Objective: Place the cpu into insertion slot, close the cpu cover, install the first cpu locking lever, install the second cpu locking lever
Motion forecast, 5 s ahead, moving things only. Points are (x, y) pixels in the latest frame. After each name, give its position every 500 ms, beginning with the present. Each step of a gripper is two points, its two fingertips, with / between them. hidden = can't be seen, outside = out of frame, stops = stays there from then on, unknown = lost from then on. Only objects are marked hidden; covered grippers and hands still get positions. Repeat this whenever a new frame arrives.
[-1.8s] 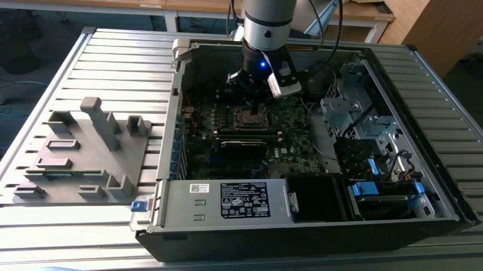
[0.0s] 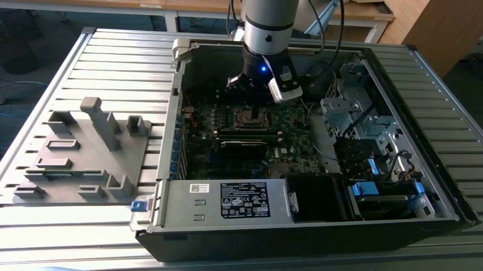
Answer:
gripper: (257, 117)/(257, 117) (257, 118)/(256, 118) (255, 119)/(255, 119) (253, 120)/(253, 119) (251, 121)/(250, 121) (249, 124)/(249, 124) stops

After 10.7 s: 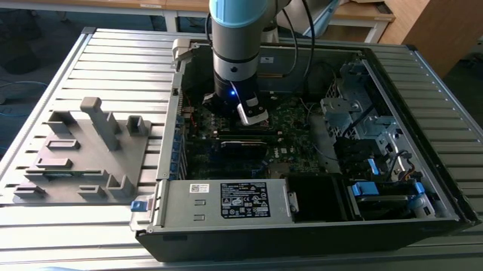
gripper: (236, 127)/(236, 127) (234, 128)/(234, 128) (234, 128)/(234, 128) (234, 125)/(234, 125) (234, 121)/(234, 121) (234, 119)/(234, 119) (239, 119)/(238, 119) (245, 119)/(245, 119) (252, 119)/(252, 119) (254, 114)/(254, 114) (254, 113)/(254, 113)

